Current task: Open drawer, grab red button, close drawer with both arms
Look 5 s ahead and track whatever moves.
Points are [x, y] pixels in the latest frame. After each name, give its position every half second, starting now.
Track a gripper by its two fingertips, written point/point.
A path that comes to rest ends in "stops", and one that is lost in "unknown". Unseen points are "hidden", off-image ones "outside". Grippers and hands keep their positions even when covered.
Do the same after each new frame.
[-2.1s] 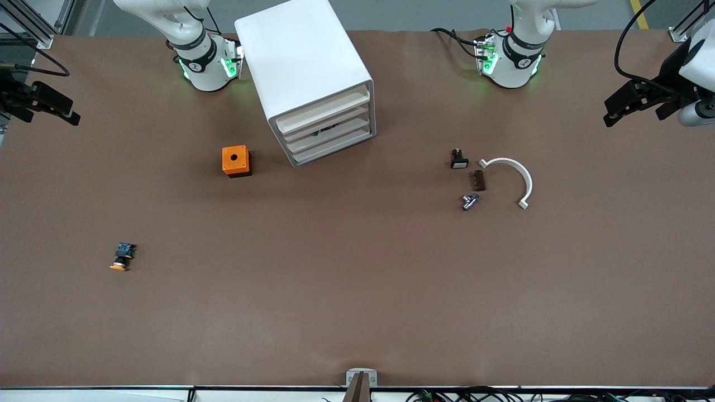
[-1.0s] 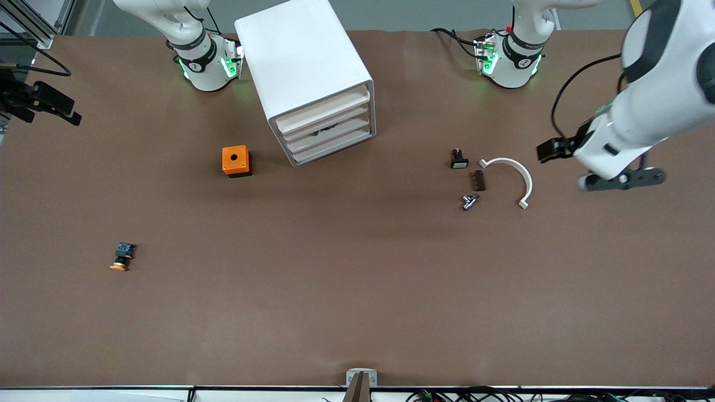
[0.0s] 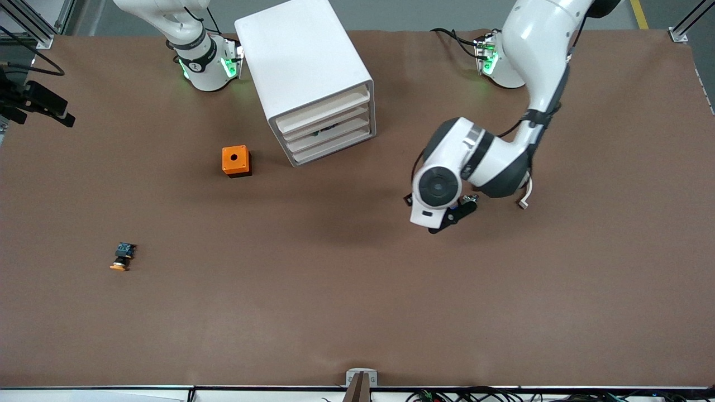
white drawer: [317, 108] [317, 108] [317, 108] [317, 108] [317, 108] [317, 108] [317, 108] [319, 112] [325, 124] [332, 137] [334, 142]
red push button with black body: hidden hidden hidden hidden hidden hidden hidden [323, 123] [328, 134] [335, 149] [337, 154]
robot's left gripper: [418, 195]/[445, 178] [384, 175]/[401, 151] [362, 165]/[367, 138] [351, 157]/[347, 137] [343, 140]/[341, 125] [339, 128]/[337, 115] [336, 120]/[335, 114] [337, 124]/[337, 120] [358, 162]/[358, 158] [359, 178]/[358, 163] [385, 214]/[383, 192]
robot's right gripper: [27, 120]/[72, 123] [53, 149]/[94, 152] [51, 169]/[91, 173] [56, 179]/[96, 181] [68, 176]/[107, 181] [80, 172]/[118, 182] [90, 170]/[127, 183] [112, 167]/[147, 184] [160, 157]/[192, 179] [216, 154]/[244, 179] [276, 146]/[299, 172]

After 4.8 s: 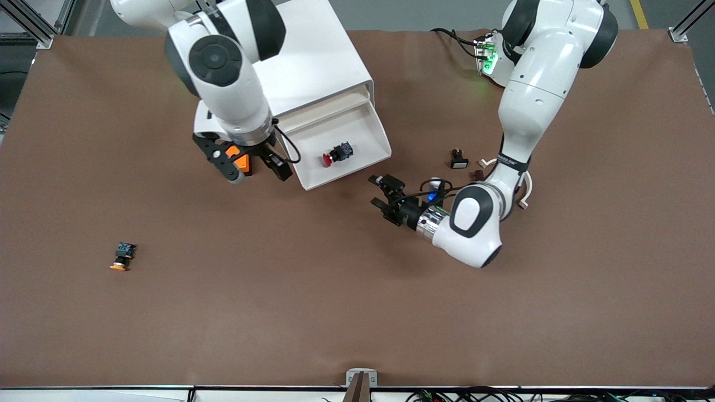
red push button with black body: [337, 154] [337, 154] [337, 154] [337, 154] [337, 154] [337, 154] [311, 171] [279, 191] [238, 213] [168, 240] [150, 252]
robot's left gripper: [372, 198]/[369, 178] [407, 232]/[405, 208] [449, 246]/[448, 217] [470, 242]/[470, 212] [478, 245]/[479, 212] [489, 245]/[498, 210] [482, 232]/[505, 206] [461, 225]/[488, 206] [414, 223]/[442, 211] [366, 195]/[395, 187] [342, 171]/[371, 162]
robot's right gripper: [258, 148]/[282, 175] [311, 143]/[331, 169] [327, 139]/[346, 164] [329, 139]/[348, 163] [332, 139]/[351, 162] [335, 143]/[349, 160] [338, 147]/[347, 157] [307, 163]/[319, 173] [231, 202]/[246, 208] [157, 231]/[172, 233] [147, 244]/[161, 246]

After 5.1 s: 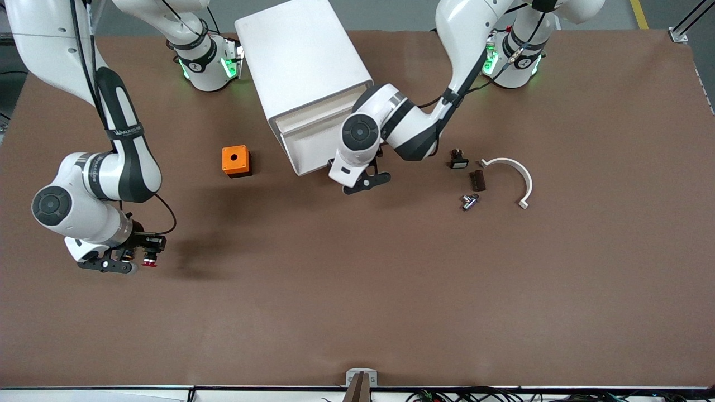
white drawer: [327, 128] [317, 108] stops
robot's left gripper: [339, 166]/[367, 157] [323, 140]/[351, 131] [320, 132]/[349, 125] [322, 134]/[351, 127] [337, 160]/[367, 149] [412, 205]/[441, 185] [508, 222]/[538, 198] [554, 182]/[596, 167] [602, 146]/[651, 139] [612, 122]/[661, 118] [608, 121]/[656, 118]
robot's right gripper: [148, 246]/[161, 247] [150, 249]/[163, 251] [154, 248]/[166, 249] [154, 248]/[167, 250] [146, 250]/[173, 252] [124, 237]/[155, 239] [94, 200]/[130, 201] [77, 179]/[116, 180] [67, 177]/[107, 178] [62, 177]/[104, 179] [37, 170]/[82, 172]

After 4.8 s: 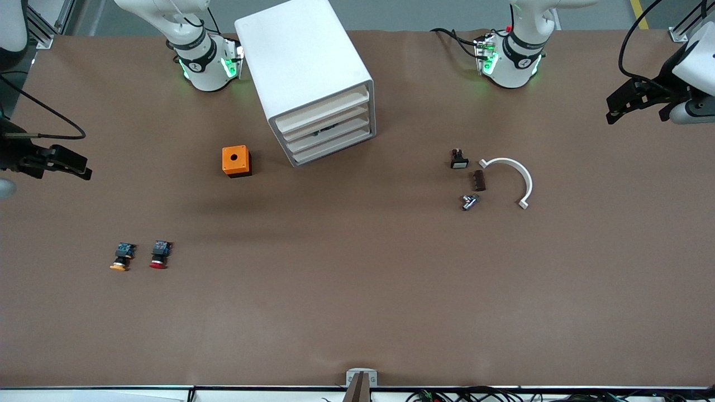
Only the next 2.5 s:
robot's left gripper: [609, 121]/[658, 118] [605, 121]/[653, 118] [608, 126]/[655, 122] [609, 137]/[656, 135] [606, 143]/[653, 140] [607, 143]/[653, 140]
robot's right gripper: [44, 174]/[88, 175] [37, 164]/[82, 165] [36, 154]/[82, 155] [31, 136]/[78, 137] [23, 130]/[70, 132] [30, 131]/[75, 135]

